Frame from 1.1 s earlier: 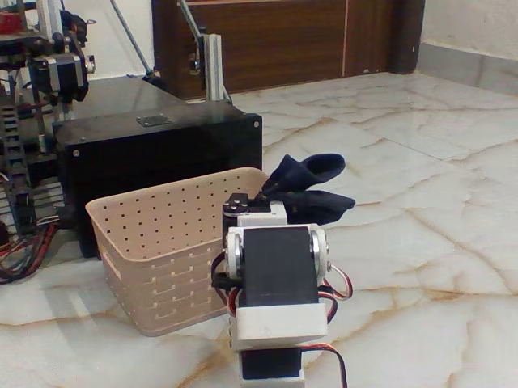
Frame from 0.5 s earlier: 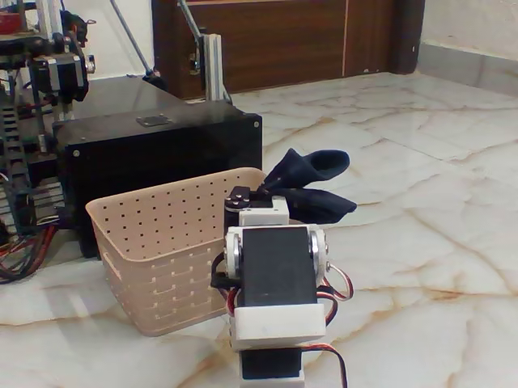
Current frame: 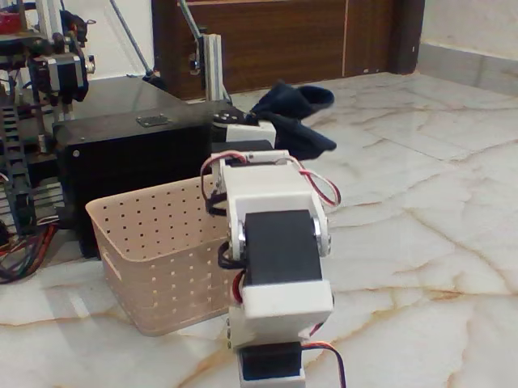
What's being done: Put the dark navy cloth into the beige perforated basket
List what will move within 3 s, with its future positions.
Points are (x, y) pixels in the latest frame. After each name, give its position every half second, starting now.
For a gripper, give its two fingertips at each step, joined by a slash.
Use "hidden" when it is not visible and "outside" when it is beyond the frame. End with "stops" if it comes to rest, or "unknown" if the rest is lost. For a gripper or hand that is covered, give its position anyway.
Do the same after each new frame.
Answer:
dark navy cloth: (291, 120) (236, 90) (195, 179) (185, 239) stops
robot gripper: (245, 120)/(257, 121) (202, 70)/(215, 69) (188, 186)/(202, 183) (190, 172)/(220, 186) (213, 174)/(238, 185) (245, 198)/(264, 203) (253, 218)/(270, 221)

